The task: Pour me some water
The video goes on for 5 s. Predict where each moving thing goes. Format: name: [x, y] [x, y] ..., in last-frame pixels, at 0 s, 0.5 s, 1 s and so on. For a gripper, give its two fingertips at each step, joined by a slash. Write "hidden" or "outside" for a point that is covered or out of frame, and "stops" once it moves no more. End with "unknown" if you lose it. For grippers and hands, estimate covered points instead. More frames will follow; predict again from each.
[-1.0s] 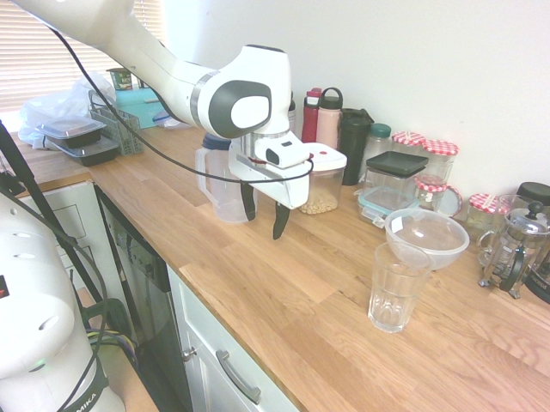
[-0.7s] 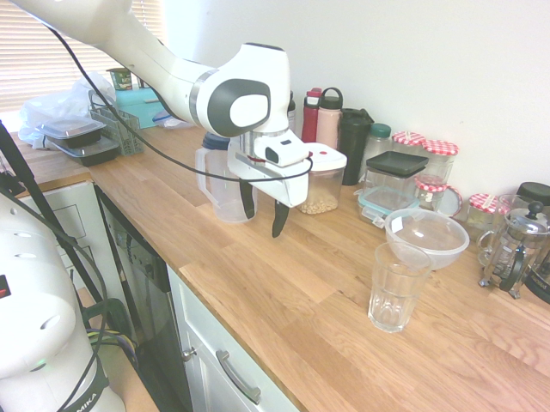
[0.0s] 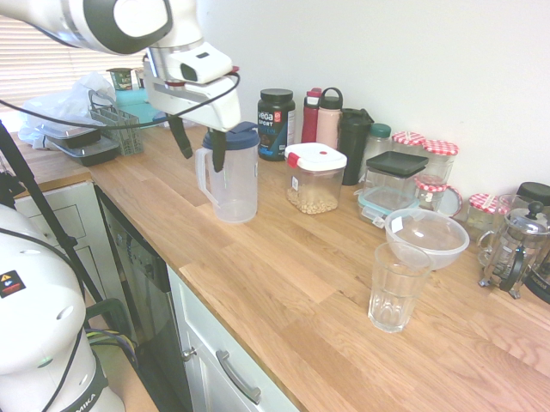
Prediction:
clear pitcher with blue lid: [230, 173] [230, 173] [231, 172] [234, 171] [239, 171] [248, 172] [257, 174] [314, 206] [413, 267] [427, 276] [444, 280]
clear drinking glass: [397, 288] [397, 288] [397, 288] [397, 288] [397, 288] [397, 288] [397, 288] [397, 288] [396, 286] [392, 275] [388, 266]
gripper: [227, 168]/[199, 155] [205, 168]/[180, 158] [228, 170]/[204, 161] [223, 171]/[209, 166] [218, 172]/[214, 171] [215, 164]/[212, 163] [212, 150]/[207, 150] [299, 185]/[291, 186] [442, 267]/[433, 267] [456, 276]/[448, 276] [475, 269]/[467, 269]

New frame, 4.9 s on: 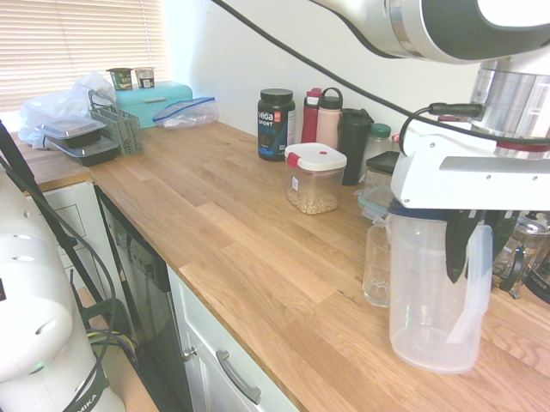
clear pitcher with blue lid: [439, 283] [471, 262] [474, 270] [470, 270] [459, 255] [339, 182] [251, 132] [230, 131] [229, 149] [230, 159] [232, 162]
gripper: [468, 270]/[460, 270] [497, 227]/[489, 229] [492, 225]/[485, 227] [480, 221]/[473, 224] [483, 220]/[475, 223] [361, 162]/[351, 164] [232, 111]/[225, 111] [202, 129]/[197, 128] [215, 154]/[211, 154] [217, 158]/[213, 157] [227, 163]/[215, 161]

